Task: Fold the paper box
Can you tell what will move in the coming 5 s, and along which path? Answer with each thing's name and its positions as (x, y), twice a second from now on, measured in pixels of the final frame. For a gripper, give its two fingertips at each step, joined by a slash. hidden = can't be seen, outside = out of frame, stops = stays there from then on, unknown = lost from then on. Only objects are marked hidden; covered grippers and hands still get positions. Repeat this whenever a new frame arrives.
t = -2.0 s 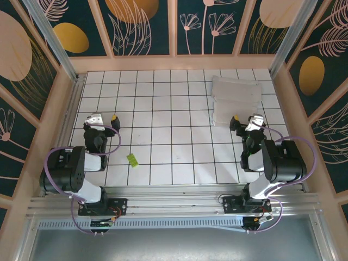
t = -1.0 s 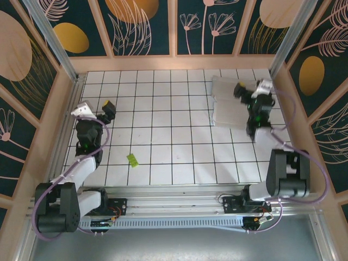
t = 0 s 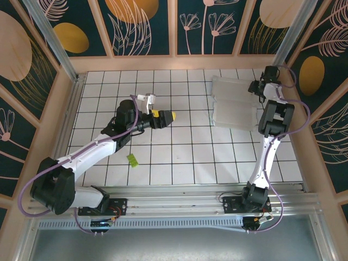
white and blue paper box: (235, 103) (221, 107) (198, 110) (174, 114) (169, 115) (168, 114) (168, 115) stops
robot's left gripper: (164, 113)/(175, 114) (157, 103)/(172, 102) (139, 100)/(153, 95) (141, 104)/(151, 100) (146, 107)/(149, 106) (144, 102)/(145, 102) (145, 97)/(145, 97) (149, 98)/(149, 98) (149, 98)/(149, 98) (148, 95)/(148, 95) (148, 95)/(148, 95)
robot's right gripper: (252, 89)/(261, 93) (246, 94)/(246, 94) (206, 86)/(206, 86) (191, 91)/(191, 91) (189, 89)/(189, 89) (190, 88)/(198, 87) (184, 89)/(191, 77) (176, 91)/(177, 84) (174, 96)/(176, 87) (170, 101)/(171, 90) (168, 91)/(173, 80)

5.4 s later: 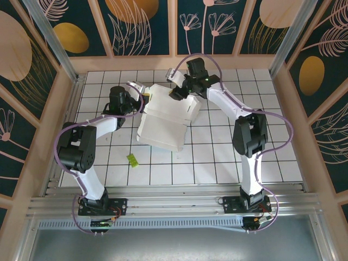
white and blue paper box: (167, 117) (167, 117) (172, 120) (177, 119) stops
robot's left gripper: (148, 95)/(149, 95) (148, 95)/(148, 95) (135, 88)/(143, 90) (148, 103)/(150, 98) (153, 98)/(154, 94) (157, 93)/(158, 89) (159, 94)/(161, 90) stops
robot's right gripper: (170, 93)/(174, 84) (171, 92)/(171, 91) (175, 96)/(175, 95) (177, 98)/(177, 98) (176, 98)/(177, 97) (176, 98)/(176, 96) (176, 98)/(177, 96) (173, 99)/(174, 94) (168, 88)/(174, 79) (180, 77)/(186, 77) (177, 91)/(181, 93)

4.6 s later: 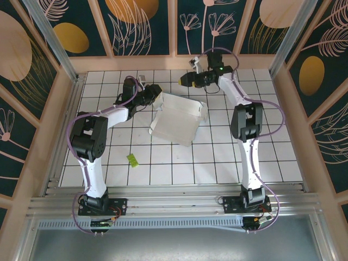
robot's left gripper: (160, 92)/(162, 90) (160, 92)/(162, 89) (160, 92)/(162, 90) (157, 92)/(161, 89) (150, 102)/(155, 101) (157, 108)/(163, 108) (159, 105)/(165, 105) (163, 105)/(167, 105) (159, 106)/(165, 106) (143, 95)/(149, 96) (151, 98)/(156, 99)
robot's right gripper: (179, 83)/(185, 84) (177, 91)/(181, 93) (176, 97)/(181, 99) stops

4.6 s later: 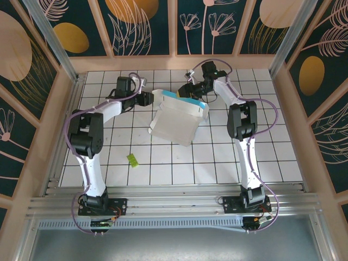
white and blue paper box: (178, 117) (178, 117) (178, 116) (177, 116) (180, 119) (187, 126) (188, 128) (188, 131) (191, 131) (190, 131) (189, 128)
robot's left gripper: (147, 96)/(153, 97) (153, 99)/(157, 100) (156, 101)/(157, 101) (158, 102)/(159, 102) (163, 100)/(164, 100) (172, 101)/(174, 100) (170, 102)/(174, 102) (174, 105)/(174, 105) (172, 107)/(172, 107) stops
robot's right gripper: (177, 97)/(181, 99) (177, 97)/(181, 99) (177, 97)/(182, 98) (177, 95)/(182, 97) (178, 94)/(183, 96) (178, 96)/(184, 97) (178, 97)/(184, 98) (180, 100)/(186, 101) (191, 101)/(202, 99) (200, 106)/(208, 101) (201, 110)/(201, 109)

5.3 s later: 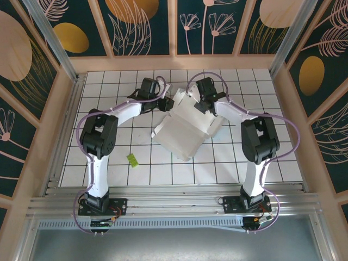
white and blue paper box: (188, 124) (193, 123) (196, 122) (197, 121) (198, 120) (198, 120) (198, 121) (196, 122) stops
robot's left gripper: (170, 102)/(173, 103) (159, 93)/(164, 95) (164, 102)/(166, 105) (170, 102)/(171, 105) (173, 104)/(174, 106) (177, 102)/(178, 103) (178, 102)/(180, 104) (174, 108)/(175, 111) (169, 108)/(171, 112) (169, 105)/(170, 106) (171, 105)/(172, 105)

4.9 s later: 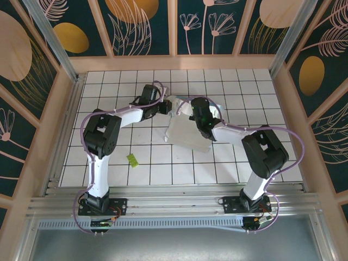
white and blue paper box: (194, 123) (193, 123) (192, 124) (192, 124) (192, 124) (192, 123) (193, 122) (193, 124) (194, 127) (194, 129) (188, 136)
robot's left gripper: (171, 106)/(171, 106) (170, 100)/(174, 102) (157, 94)/(159, 99) (162, 103)/(163, 108) (168, 104)/(170, 108) (173, 104)/(175, 107) (174, 100)/(177, 103) (177, 102)/(180, 104) (176, 106)/(178, 110) (176, 112)/(178, 115) (176, 120)/(178, 122)
robot's right gripper: (196, 102)/(196, 101) (196, 101)/(196, 101) (195, 102)/(196, 102) (195, 102)/(195, 102) (195, 102)/(195, 101) (196, 101)/(196, 101) (197, 100)/(197, 100) (197, 101)/(197, 100) (197, 102)/(197, 102) (196, 103)/(197, 103) (194, 111)/(194, 111)

